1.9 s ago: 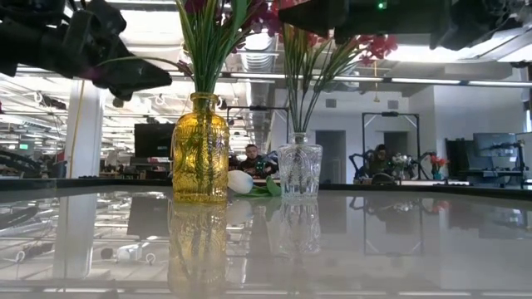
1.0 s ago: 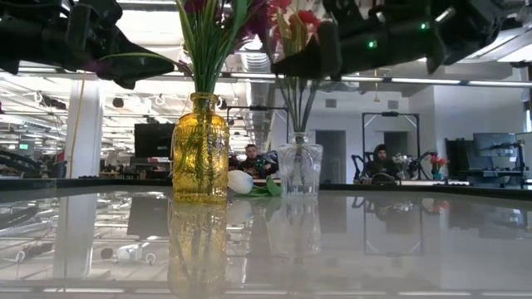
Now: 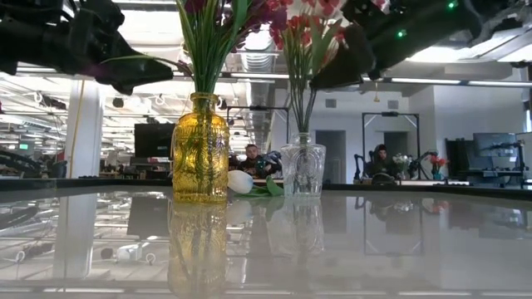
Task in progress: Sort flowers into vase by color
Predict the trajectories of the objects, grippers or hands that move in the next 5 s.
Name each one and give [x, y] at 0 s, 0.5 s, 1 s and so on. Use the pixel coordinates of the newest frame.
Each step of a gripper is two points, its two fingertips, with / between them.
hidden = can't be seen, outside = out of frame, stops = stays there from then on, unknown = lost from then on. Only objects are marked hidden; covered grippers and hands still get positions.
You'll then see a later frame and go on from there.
robot's left gripper: [172, 72]/[170, 69] [164, 125]/[166, 122] [176, 147]/[182, 144] [177, 150]/[182, 147] [175, 152]/[179, 150] [174, 152]/[179, 150] [174, 152]/[179, 150] [173, 153]/[178, 151] [173, 154]/[178, 152] [171, 156]/[176, 154] [170, 157]/[175, 155]
robot's right gripper: [310, 86]/[314, 86] [338, 109]/[340, 110] [392, 155]/[381, 147] [361, 175]/[357, 171] [316, 175]/[313, 173] [302, 191]/[294, 188] [311, 198]/[310, 197] [339, 177]/[338, 176] [296, 180]/[292, 177] [294, 184]/[284, 181] [320, 190]/[320, 190]

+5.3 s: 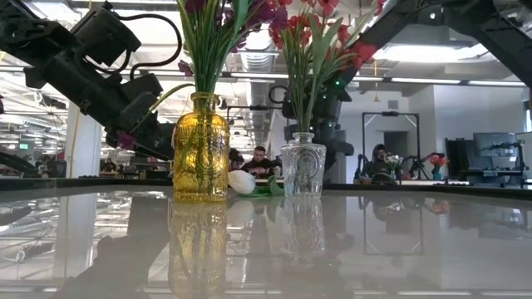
white tulip with green leaves: [263, 185] [264, 185] [265, 185] [265, 185] [266, 185] [266, 185] [264, 186] [261, 186] [296, 161] [340, 99] [404, 62]
flower with pale green leaves: [315, 65] [314, 64] [313, 62] [312, 61] [308, 59] [305, 56] stops
robot's right gripper: [312, 187]/[308, 186] [300, 188]/[285, 182] [290, 190]/[276, 184] [286, 186]/[280, 185] [288, 186]/[281, 184] [283, 187]/[275, 185] [286, 193]/[277, 192] [281, 195]/[281, 195] [312, 163]/[312, 163] [338, 122]/[338, 122] [384, 53]/[384, 53]

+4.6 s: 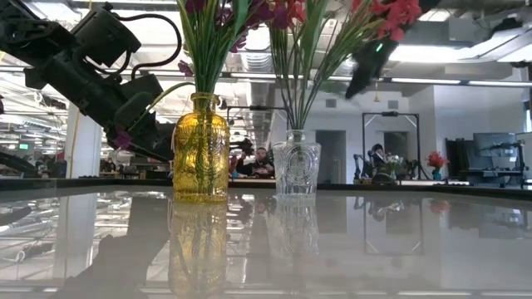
white tulip with green leaves: [349, 86] [417, 56] [432, 23] [380, 16] [348, 18] [331, 25] [313, 32] [313, 50] [319, 61] [325, 64] [329, 61]
red flower bunch: [313, 60] [313, 60] [313, 60] [311, 60] [309, 61] [306, 63] [303, 64] [305, 67] [308, 68] [314, 70] [315, 69]
robot's left gripper: [169, 159]/[173, 157] [170, 158]/[174, 156] [170, 158]/[173, 156] [170, 158]/[173, 155] [170, 158]/[173, 155] [170, 158]/[173, 156] [170, 158]/[173, 156] [169, 158]/[173, 156] [169, 159]/[172, 157] [170, 154]/[172, 154] [176, 133]/[177, 132]
robot's right gripper: [343, 104]/[343, 104] [396, 43]/[396, 43] outside outside outside outside [314, 24]/[314, 24] [314, 61]/[314, 61] [317, 69]/[319, 71] [393, 93]/[386, 100] [430, 21]/[404, 54]

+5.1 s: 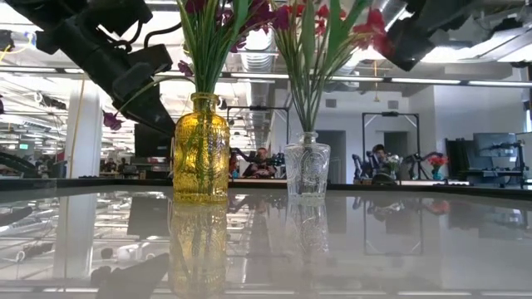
robot's left gripper: [175, 133]/[177, 132] [174, 134]/[176, 133] [175, 133]/[177, 131] [173, 102]/[175, 100] [159, 82]/[157, 77] [144, 84]/[140, 76] [139, 81]/[131, 68] [140, 80]/[134, 67] [142, 94]/[140, 87] stops
robot's right gripper: [421, 25]/[396, 57] [415, 93]/[405, 107] [412, 103]/[405, 111] [421, 85]/[413, 97] [393, 68]/[386, 77] [393, 102]/[393, 102] [401, 105]/[401, 105] [405, 125]/[405, 125] stops

